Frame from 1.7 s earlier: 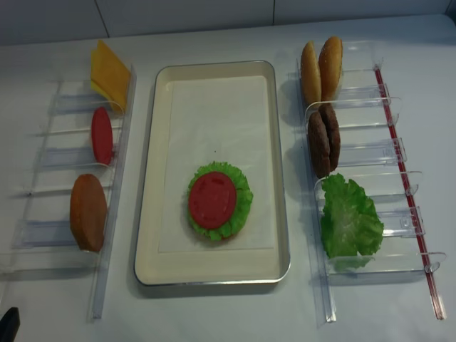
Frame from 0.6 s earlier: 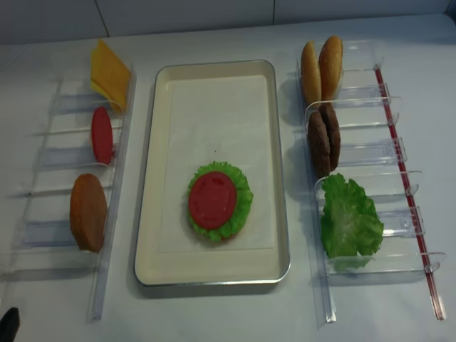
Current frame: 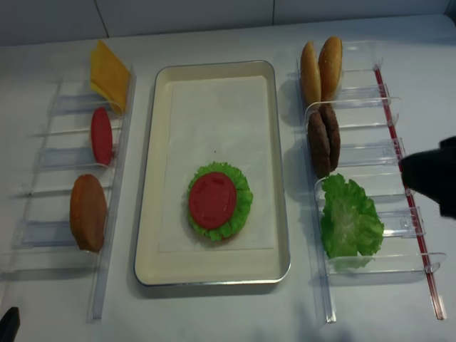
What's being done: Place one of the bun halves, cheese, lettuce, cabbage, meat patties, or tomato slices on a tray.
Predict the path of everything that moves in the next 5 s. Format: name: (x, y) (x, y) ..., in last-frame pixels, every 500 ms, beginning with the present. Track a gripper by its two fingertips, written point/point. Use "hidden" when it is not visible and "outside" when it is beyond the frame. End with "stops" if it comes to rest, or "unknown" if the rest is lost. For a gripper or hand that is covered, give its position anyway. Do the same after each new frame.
brown meat patty: (318, 145) (318, 145) (318, 145) (318, 145) (318, 145) (317, 145) (318, 145) (318, 145) (320, 144) (314, 123) (303, 80)
right black gripper: (401, 166)/(406, 182) (344, 144)/(360, 146) (310, 130)/(334, 127) (302, 128)/(330, 125) (301, 133)/(330, 133) (299, 139)/(330, 148) (304, 138)/(331, 150) (307, 147)/(331, 155) (311, 144)/(327, 145) (309, 121)/(320, 118) (303, 76)/(313, 75)

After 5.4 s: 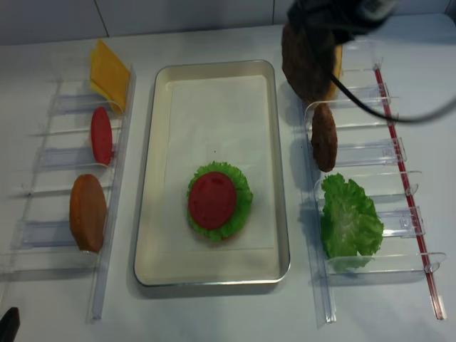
brown meat patty: (309, 61) (292, 151) (261, 174) (225, 180) (209, 187) (209, 192) (212, 190) (215, 192) (219, 197) (221, 196) (224, 196)
right black gripper: (316, 56)/(324, 56) (296, 148)/(303, 151) (265, 169)/(272, 173) (231, 172)/(239, 177) (216, 176)/(223, 182) (216, 181)/(223, 187) (219, 180)/(226, 186) (221, 184)/(228, 189) (207, 176)/(239, 197) (212, 180)/(245, 194) (225, 178)/(258, 179)

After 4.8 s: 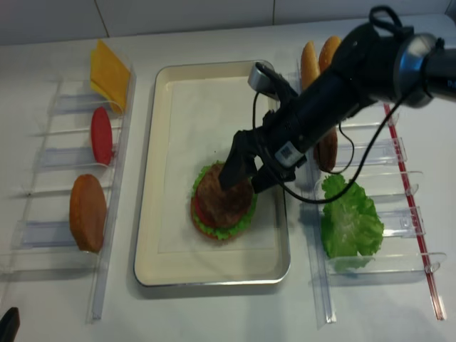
right black gripper: (222, 184)/(254, 189) (229, 168)/(265, 165) (241, 108)/(279, 95) (283, 64)/(308, 53) (325, 83)/(346, 76) (374, 125)/(394, 141) (427, 169)/(441, 194) (444, 224)/(455, 247) outside outside outside

